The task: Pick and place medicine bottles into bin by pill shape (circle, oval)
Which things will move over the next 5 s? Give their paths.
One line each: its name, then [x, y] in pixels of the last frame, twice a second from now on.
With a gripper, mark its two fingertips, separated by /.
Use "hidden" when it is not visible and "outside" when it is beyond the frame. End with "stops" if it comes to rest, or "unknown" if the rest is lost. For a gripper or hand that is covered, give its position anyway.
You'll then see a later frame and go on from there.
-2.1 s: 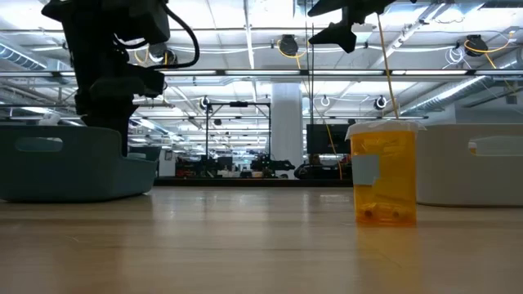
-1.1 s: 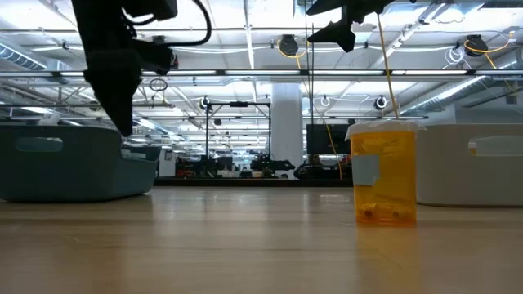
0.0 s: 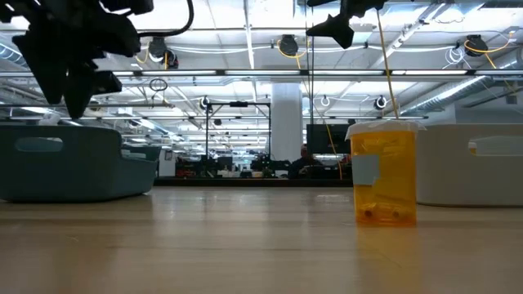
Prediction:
robot's left gripper: [75, 117]/[53, 103] [78, 143]/[56, 131] [65, 162]/[41, 150] [57, 181]/[32, 171] [61, 185]/[38, 177] [55, 189]/[32, 182] [55, 188]/[38, 184] [56, 201]/[33, 198] [51, 196]/[36, 193] [46, 181]/[32, 177] [52, 148]/[38, 143]

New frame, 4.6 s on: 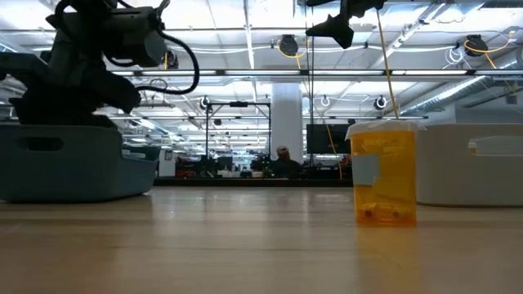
teal translucent pill bottle: hidden [67, 120] [143, 32] hidden hidden hidden hidden hidden hidden hidden hidden
robot's left gripper: [52, 173]/[38, 169] [54, 132]/[42, 126] [131, 44]/[127, 33] outside [261, 0]/outside outside outside stops
robot's right gripper: [308, 5]/[307, 33] [308, 5]/[307, 32] outside/[301, 21] outside outside outside outside outside outside outside outside

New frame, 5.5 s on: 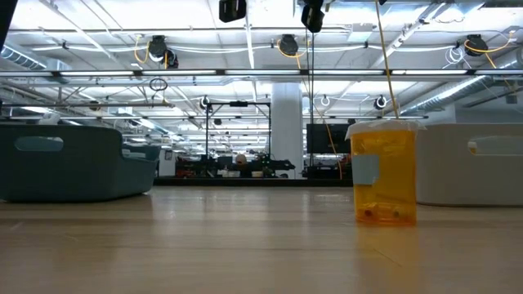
robot's left gripper: outside [270, 3]/outside outside outside outside outside outside stops

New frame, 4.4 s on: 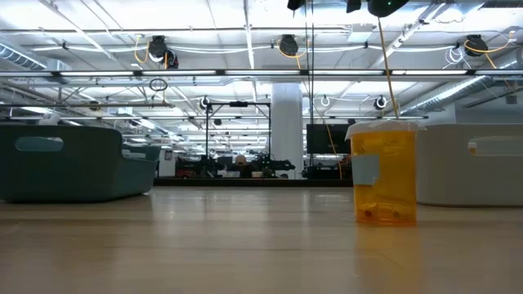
teal translucent pill bottle: hidden hidden hidden hidden [137, 44] [95, 95] [73, 129] [68, 152] hidden hidden hidden
robot's left gripper: outside outside outside outside [135, 48]/[142, 41] [92, 90]/[102, 87] [67, 128]/[79, 129] [82, 151]/[91, 151] [80, 158]/[85, 159] [78, 158]/[84, 160] [71, 155]/[78, 156]

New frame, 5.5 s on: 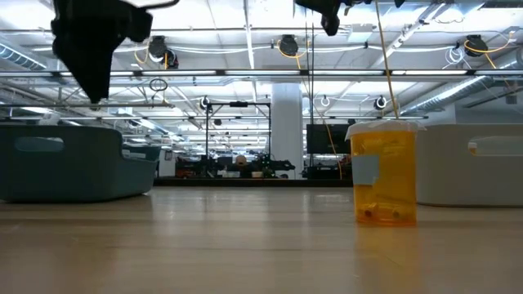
orange pill bottle with white cap: [384, 172] [384, 172] [384, 172] [384, 172] [384, 172] [384, 172] [384, 172] [384, 172] [378, 173] [379, 133] [387, 67]
robot's left gripper: [96, 105]/[103, 102] [128, 42]/[137, 30] [124, 21]/[125, 6] [138, 8]/outside [140, 6]/outside [141, 8]/outside stops
robot's right gripper: outside outside outside/[353, 29] [382, 9]/[378, 67] [378, 38]/[359, 102] [382, 95]/[351, 136] [401, 103]/[352, 142] [408, 138]/[357, 165] [387, 144]/[353, 161] [367, 111]/[349, 134] [363, 36]/[362, 63]

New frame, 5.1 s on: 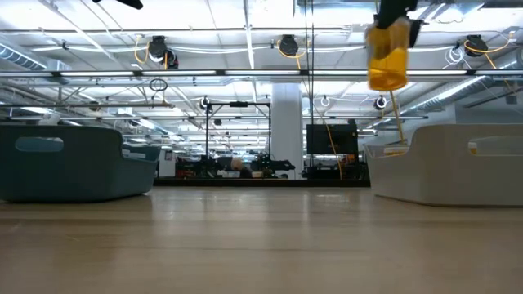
orange pill bottle with white cap: [388, 54] [425, 58] [432, 105] [434, 126] [436, 140] [439, 152] [441, 163] stops
robot's left gripper: [143, 9]/outside [143, 9]/outside [143, 9]/outside [144, 14]/outside [145, 18]/[148, 4] [146, 20]/[149, 6] [146, 22]/[149, 9] [146, 22]/[149, 8] [146, 21]/[148, 8] stops
robot's right gripper: [378, 30]/[376, 57] [413, 36]/[411, 59] [419, 85]/[420, 102] [421, 108]/[425, 122] [416, 124]/[419, 136] [417, 138]/[418, 150] [417, 130]/[417, 147] [438, 30]/[436, 64] outside outside outside

